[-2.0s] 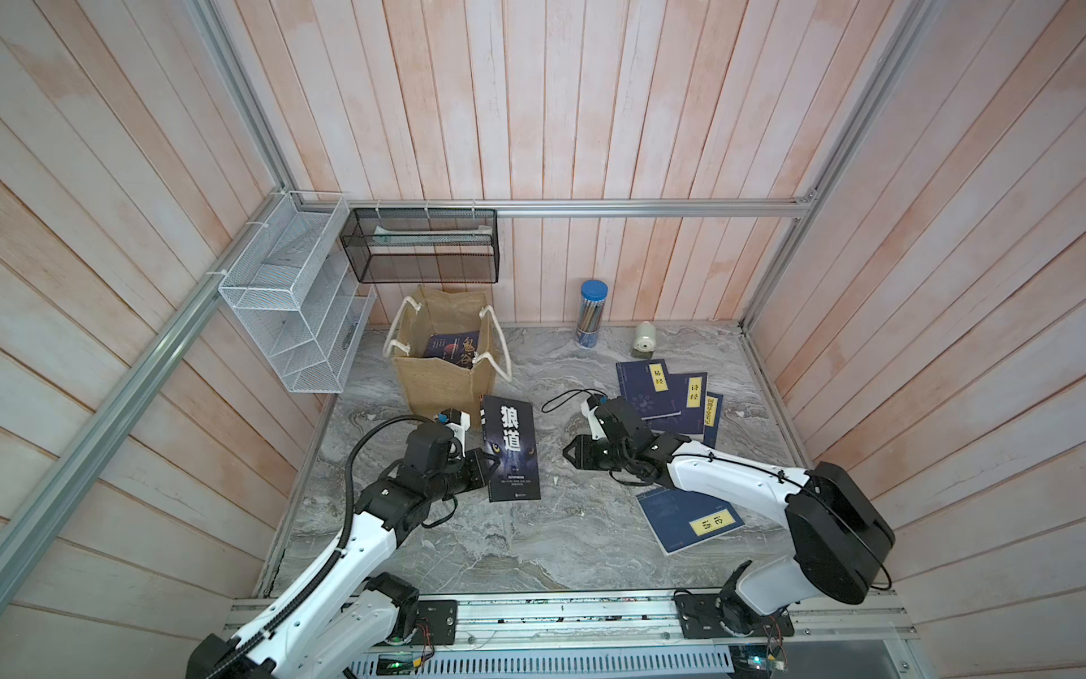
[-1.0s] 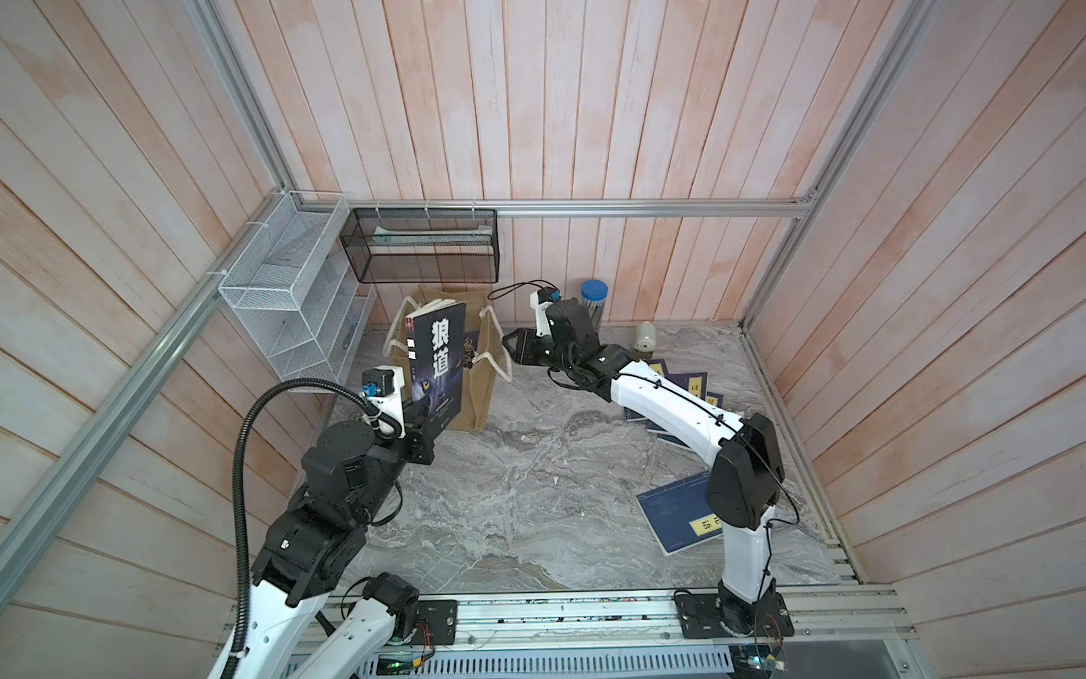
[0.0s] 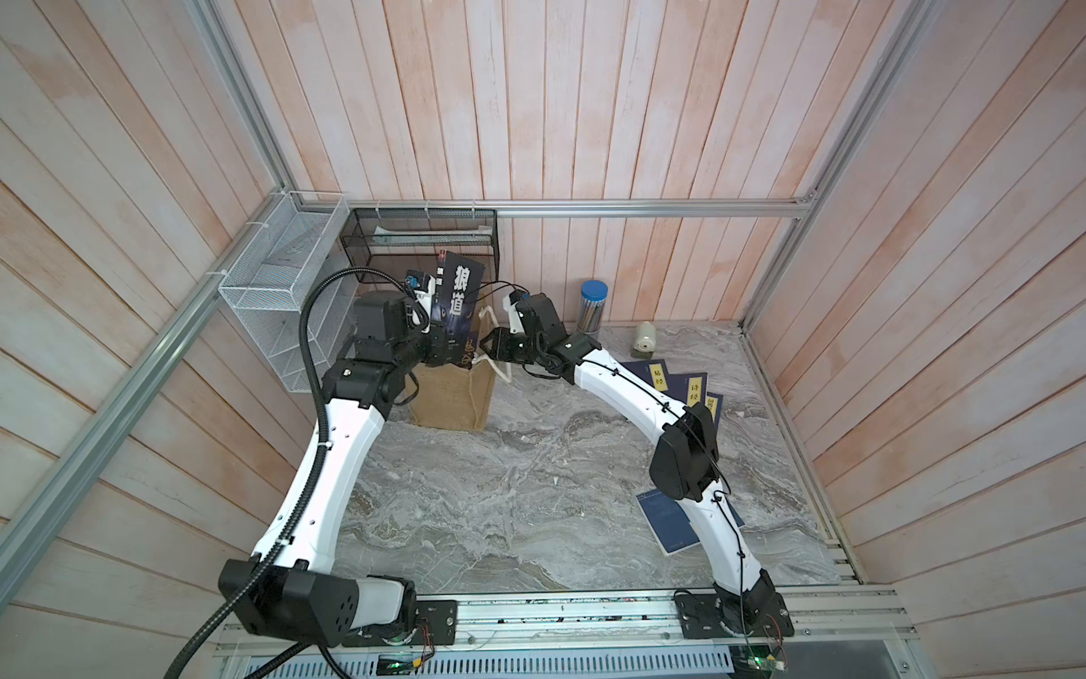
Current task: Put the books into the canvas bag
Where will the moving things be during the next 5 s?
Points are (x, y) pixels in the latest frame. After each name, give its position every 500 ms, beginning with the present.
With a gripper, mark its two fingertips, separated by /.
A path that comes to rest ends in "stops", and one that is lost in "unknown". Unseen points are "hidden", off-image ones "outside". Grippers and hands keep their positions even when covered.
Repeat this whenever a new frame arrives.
black book with white characters: (455, 309) (454, 318) (453, 327) (452, 336) (450, 343) stops
robot's left gripper: (436, 324)/(441, 325) (434, 330)/(440, 331) (442, 339)/(447, 339) (448, 348)/(453, 348) (423, 348)/(439, 347) (393, 318)/(416, 318) (467, 356)/(488, 358) (578, 430)/(597, 439) (655, 462)/(674, 473) (663, 478)/(681, 487) (663, 485)/(680, 493)
robot's right gripper: (479, 344)/(491, 346) (478, 346)/(485, 348) (479, 345)/(479, 345) (479, 345)/(479, 345) (479, 345)/(479, 345) (481, 346)/(486, 346) (521, 360)/(534, 361) (616, 427)/(641, 435) (706, 482)/(728, 508) (707, 485)/(723, 515) (700, 475)/(716, 502)

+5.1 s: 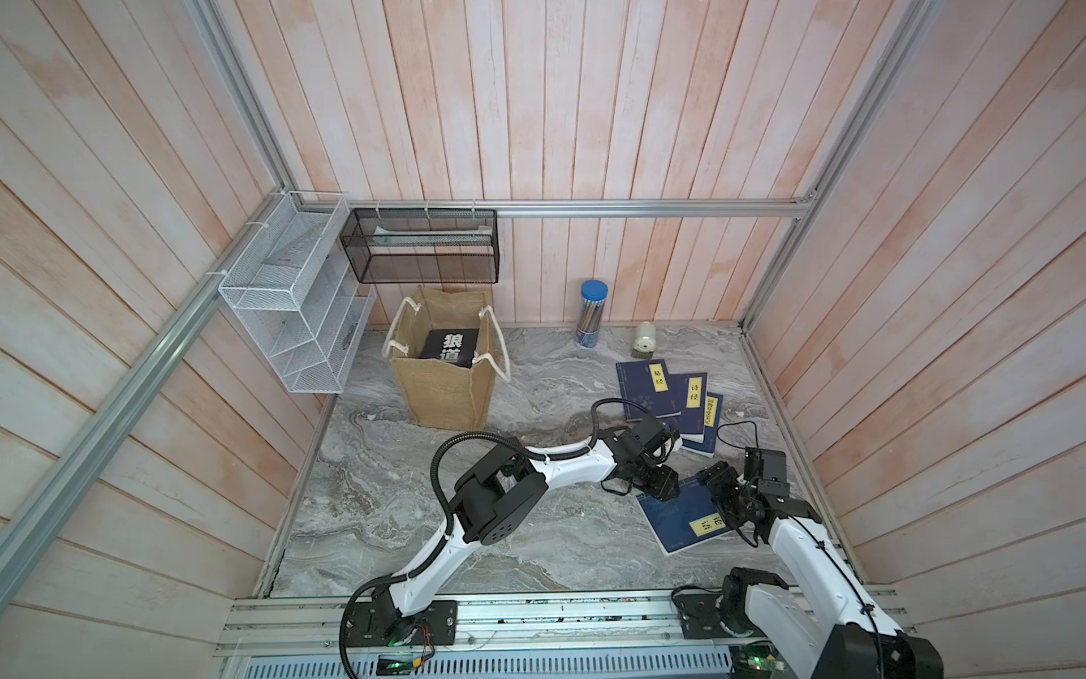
blue book with yellow label: (689, 511) (688, 512) (677, 505) (642, 494) (618, 492) (599, 491) (596, 485) (596, 482) (598, 485) (591, 471) (549, 422)
robot's left gripper: (661, 486)/(678, 494) (660, 485)/(677, 493) (655, 477)/(672, 485) (617, 483)/(633, 485) (580, 482)/(595, 480) (571, 485)/(584, 482) (570, 477)/(580, 473) (571, 475)/(579, 473) (585, 475)/(591, 474) (587, 478)/(590, 478) (544, 415)/(547, 415)
robot's right gripper: (700, 476)/(718, 504) (709, 500)/(730, 531) (699, 504)/(717, 532) (664, 491)/(676, 505) (631, 488)/(637, 492) (625, 488)/(627, 489) (622, 485)/(623, 485) (621, 485)/(622, 485) (618, 489)/(618, 489) (619, 497)/(623, 499) (607, 437)/(617, 441)

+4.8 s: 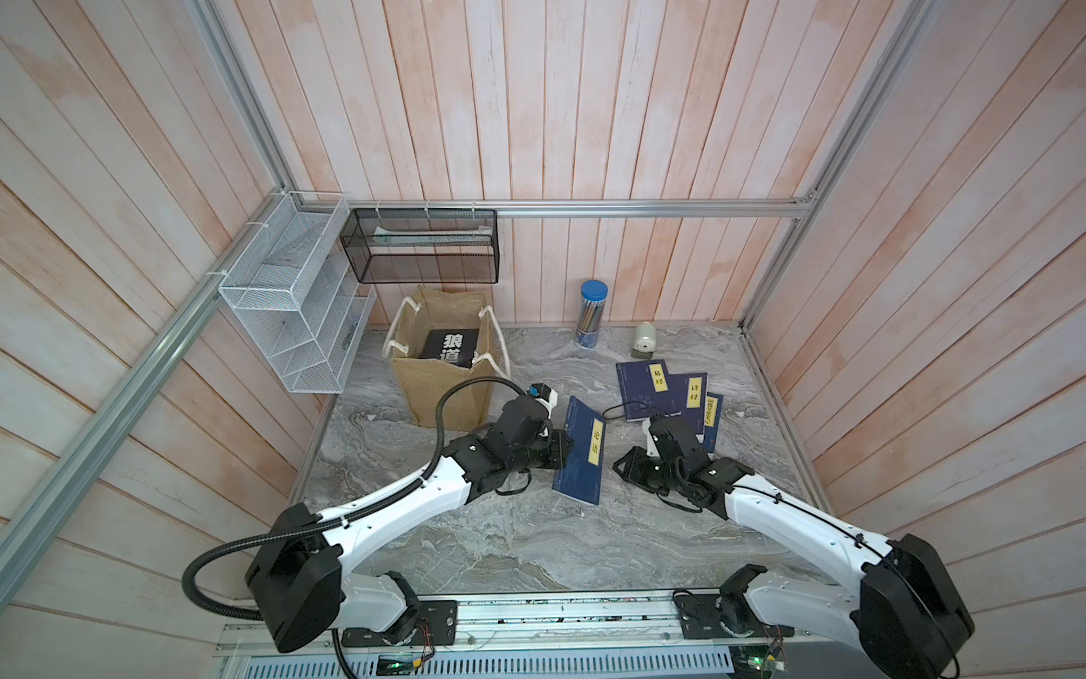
blue book with yellow label: (580, 450) (485, 367) (438, 311) (447, 310) (456, 328) (455, 335) (453, 338) (452, 345) stops
robot's left gripper: (569, 443)/(572, 443) (473, 366)/(477, 366) (424, 311)/(428, 310) (433, 309)/(437, 309) (446, 326)/(449, 326) (444, 339)/(447, 339) (440, 343)/(443, 342) (423, 323)/(438, 322) (480, 317)/(494, 317) (570, 366)/(578, 365) (609, 394)/(620, 390)
robot's right gripper: (615, 465)/(624, 470) (559, 380)/(570, 383) (491, 330)/(505, 333) (480, 340)/(495, 343) (481, 344)/(481, 344) (481, 338)/(481, 338) (481, 339)/(481, 339) (490, 335)/(500, 336) (608, 345)/(622, 349) (663, 375)/(678, 382) (662, 385)/(675, 391)

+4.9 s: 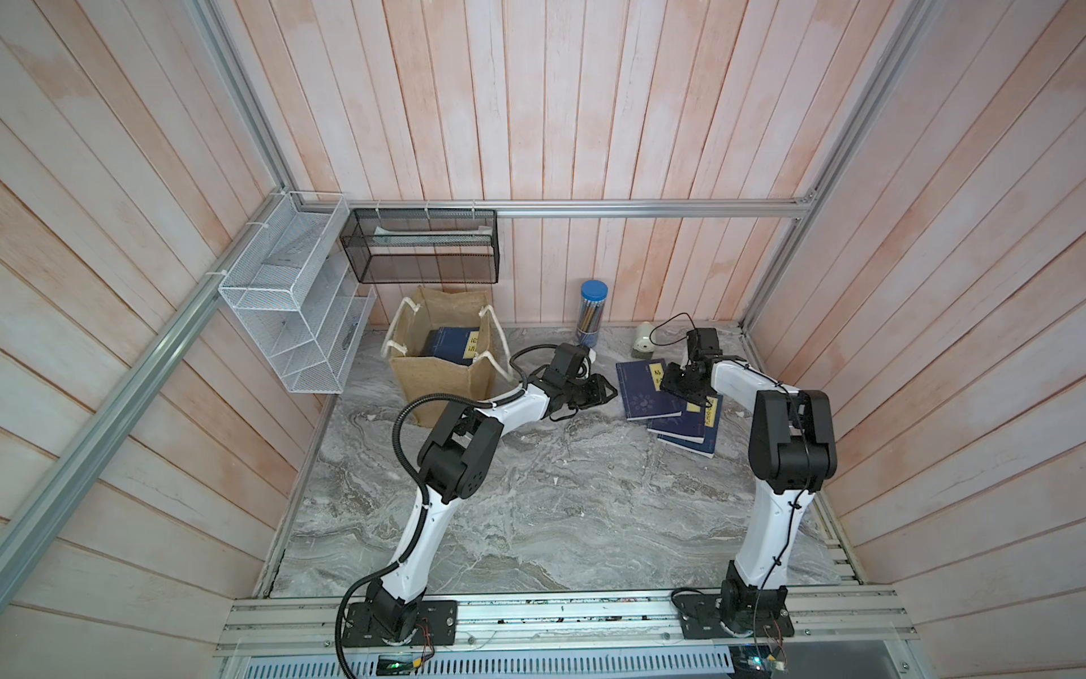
indigo book with yellow label: (648, 389) (630, 389) (614, 393) (599, 400) (583, 408) (565, 419) (555, 409) (549, 373) (555, 364) stops
robot's left gripper: (606, 395)/(617, 392) (608, 394)/(620, 388) (591, 402)/(604, 397) (565, 396)/(579, 391) (560, 418)/(571, 413) (559, 438)/(564, 435) (551, 427)/(553, 426) (539, 394)/(540, 395) (545, 390)/(546, 391) (539, 385)/(542, 388) (526, 369)/(528, 370)
robot's right gripper: (662, 385)/(676, 392) (645, 393)/(654, 396) (627, 405)/(634, 408) (619, 410)/(626, 412) (603, 421)/(609, 422) (578, 438)/(583, 439) (588, 444)/(602, 446) (598, 385)/(615, 384) (576, 378)/(582, 375) (572, 382)/(572, 381) (569, 377)/(569, 377)

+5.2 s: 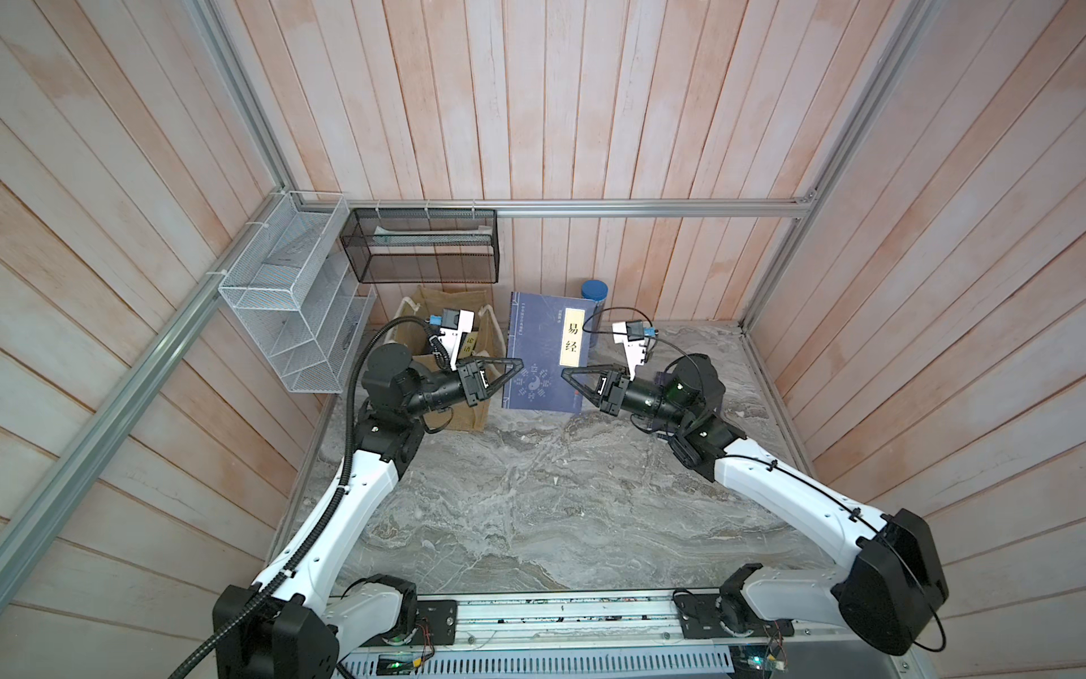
indigo book with yellow label: (548, 353) (479, 296) (451, 283) (451, 314) (451, 324) (449, 334) (450, 339) stops
robot's left gripper: (520, 363)/(521, 363) (452, 296)/(453, 296) (434, 291)/(436, 291) (435, 314)/(438, 314) (437, 332)/(439, 332) (435, 340)/(439, 339) (420, 323)/(434, 322) (442, 302)/(457, 303) (537, 349)/(550, 350) (612, 394)/(625, 394) (637, 406)/(649, 404)
robot's right gripper: (564, 371)/(565, 371) (548, 336)/(556, 336) (494, 311)/(506, 314) (476, 326)/(488, 329) (475, 330)/(485, 332) (475, 332)/(484, 334) (483, 331)/(492, 333) (531, 339)/(543, 342) (659, 390)/(671, 399) (694, 402)/(708, 414) (692, 412)/(704, 421)

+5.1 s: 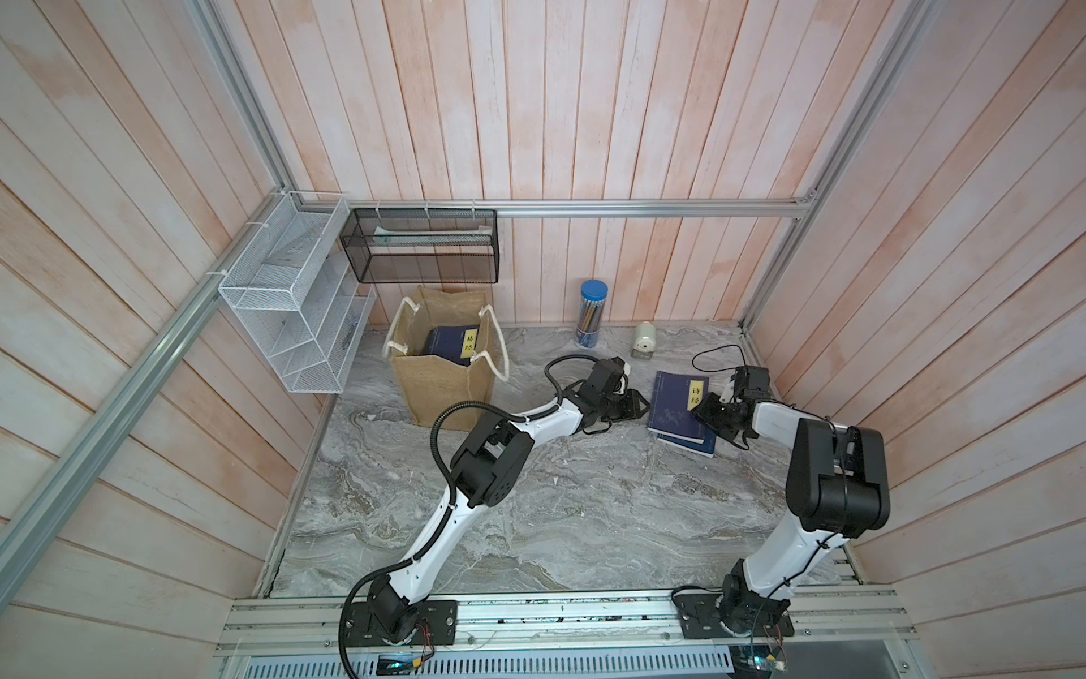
indigo book with yellow label: (679, 406) (674, 404) (632, 383) (591, 363) (558, 347) (558, 352) (557, 356) (554, 360) (550, 364) (532, 350) (507, 324)
robot's left gripper: (638, 408)/(650, 406) (646, 417)/(657, 413) (610, 418)/(611, 417) (545, 391)/(547, 390) (532, 389)/(534, 389) (531, 392)/(532, 392) (531, 393)/(531, 393) (518, 368)/(525, 367) (519, 368)/(525, 367) (516, 357)/(518, 357) (456, 301)/(458, 300)
robot's right gripper: (692, 413)/(704, 421) (687, 416)/(695, 422) (654, 421)/(667, 429) (608, 379)/(621, 383) (571, 359)/(582, 362) (573, 359)/(579, 364) (578, 364)/(578, 365) (576, 373)/(577, 373) (572, 376)/(573, 376) (566, 369)/(566, 369) (548, 337)/(553, 340)

